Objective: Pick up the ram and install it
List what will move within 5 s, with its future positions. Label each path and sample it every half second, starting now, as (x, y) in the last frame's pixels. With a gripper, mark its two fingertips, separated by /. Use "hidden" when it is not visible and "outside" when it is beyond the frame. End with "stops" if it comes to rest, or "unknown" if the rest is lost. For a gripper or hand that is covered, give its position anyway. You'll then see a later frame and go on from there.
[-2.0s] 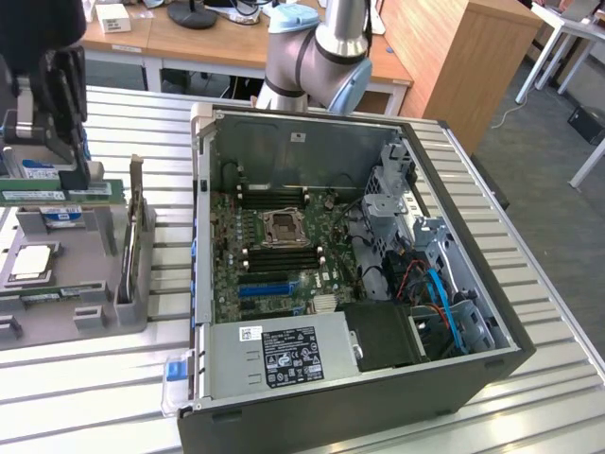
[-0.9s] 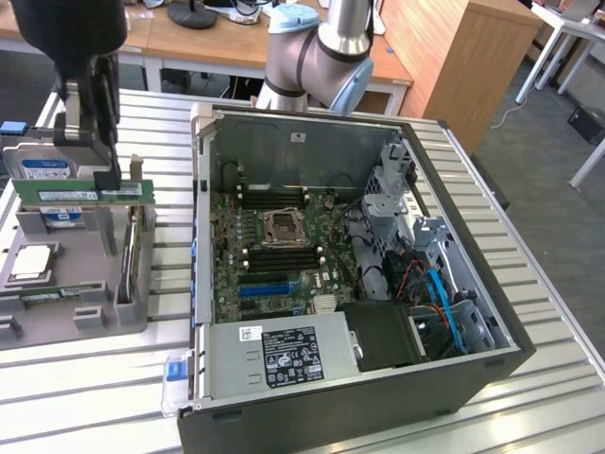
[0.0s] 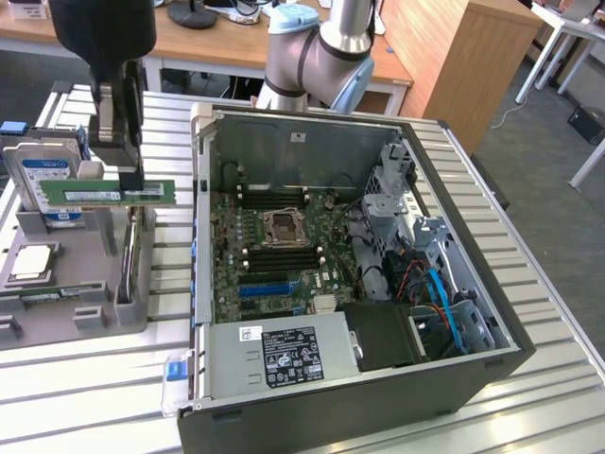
green RAM stick: (110, 192) (121, 192) (132, 193) (143, 193) (155, 193) (167, 193) (178, 193) (188, 193) (198, 193) (208, 193) (218, 193)
black robot gripper: (132, 190)/(133, 187) (143, 190)/(144, 187) (154, 190)/(155, 187) (166, 190)/(167, 187) (177, 190)/(178, 187) (189, 190)/(189, 187) (199, 191)/(199, 188) (209, 191)/(209, 188) (219, 191)/(219, 188) (229, 191)/(229, 188) (239, 191)/(239, 188)

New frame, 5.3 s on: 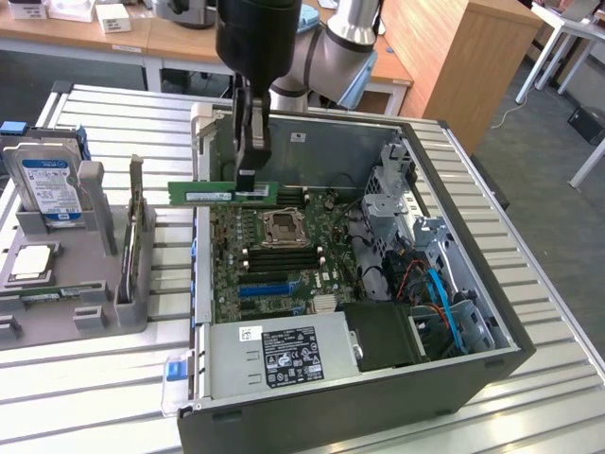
green RAM stick: (224, 193) (233, 194) (243, 194) (252, 194) (262, 194) (268, 195) (275, 195) (280, 195) (286, 195) (292, 195) (297, 195)
black robot gripper: (245, 191)/(245, 188) (254, 191)/(254, 188) (264, 191)/(264, 188) (273, 191)/(273, 188) (283, 191)/(283, 188) (289, 191)/(288, 188) (295, 191)/(295, 188) (302, 191)/(301, 188) (307, 191)/(306, 188) (313, 191)/(312, 188) (318, 191)/(317, 188)

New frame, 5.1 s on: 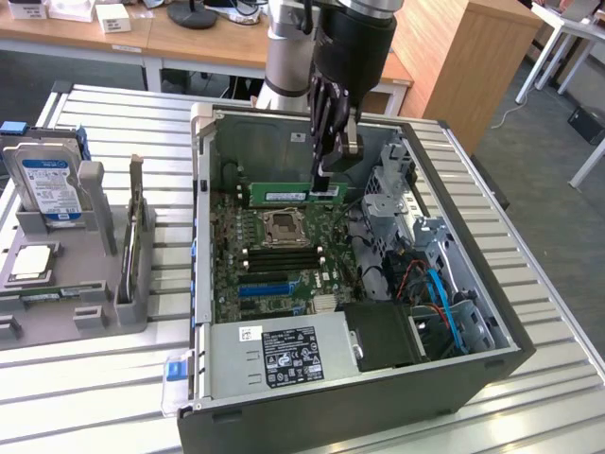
green RAM stick: (298, 195) (300, 195) (300, 195) (300, 194) (299, 192) (298, 185) (296, 179) (295, 173) (293, 167) (291, 162) (293, 160)
black robot gripper: (320, 191)/(319, 188) (321, 191)/(320, 188) (321, 191)/(320, 188) (321, 190)/(320, 187) (320, 188)/(319, 185) (318, 182)/(317, 179) (316, 176)/(315, 173) (314, 170)/(313, 167) (312, 164)/(311, 161) (310, 159)/(309, 156) (311, 158)/(310, 155)

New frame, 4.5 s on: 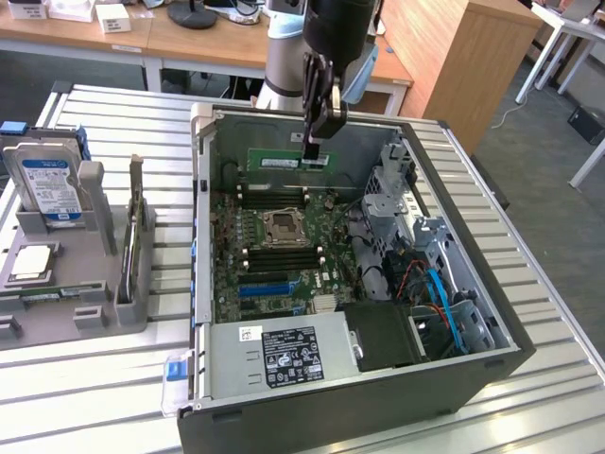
green RAM stick: (291, 162) (293, 160) (296, 160) (300, 160) (301, 161) (301, 164) (300, 168) (299, 173) (298, 175) (298, 179) (297, 185)
black robot gripper: (310, 159)/(309, 156) (311, 158)/(310, 155) (315, 158)/(314, 155) (319, 158)/(318, 155) (320, 158)/(319, 156) (320, 161)/(319, 158) (319, 166)/(318, 163) (318, 170)/(317, 167) (317, 174)/(316, 171) (317, 177)/(316, 174) (315, 183)/(314, 180)

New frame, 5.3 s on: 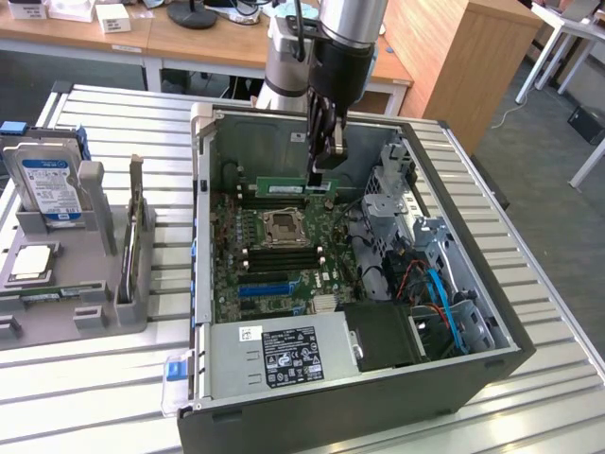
black robot gripper: (314, 186)/(313, 184) (314, 187)/(313, 184) (314, 187)/(313, 184) (314, 187)/(313, 184) (314, 188)/(313, 185) (313, 189)/(312, 187) (313, 192)/(312, 189) (312, 194)/(311, 191) stops

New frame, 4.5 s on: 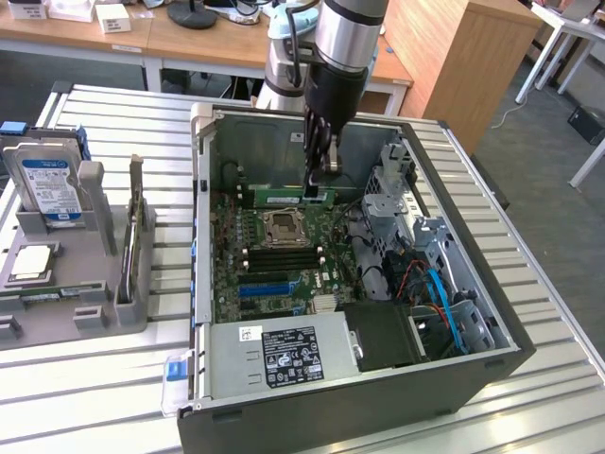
green RAM stick: (294, 199) (294, 199) (294, 199) (294, 200) (294, 201) (293, 203) (293, 205) (293, 205) (292, 208) (292, 210) (291, 213)
black robot gripper: (311, 198)/(310, 195) (311, 198)/(310, 195) (310, 198)/(309, 196) (310, 199)/(309, 196) (310, 201)/(309, 198) (309, 203)/(308, 200) (309, 204)/(308, 201) (309, 204)/(308, 201) (308, 207)/(307, 204) (307, 209)/(306, 206) (306, 212)/(305, 209)

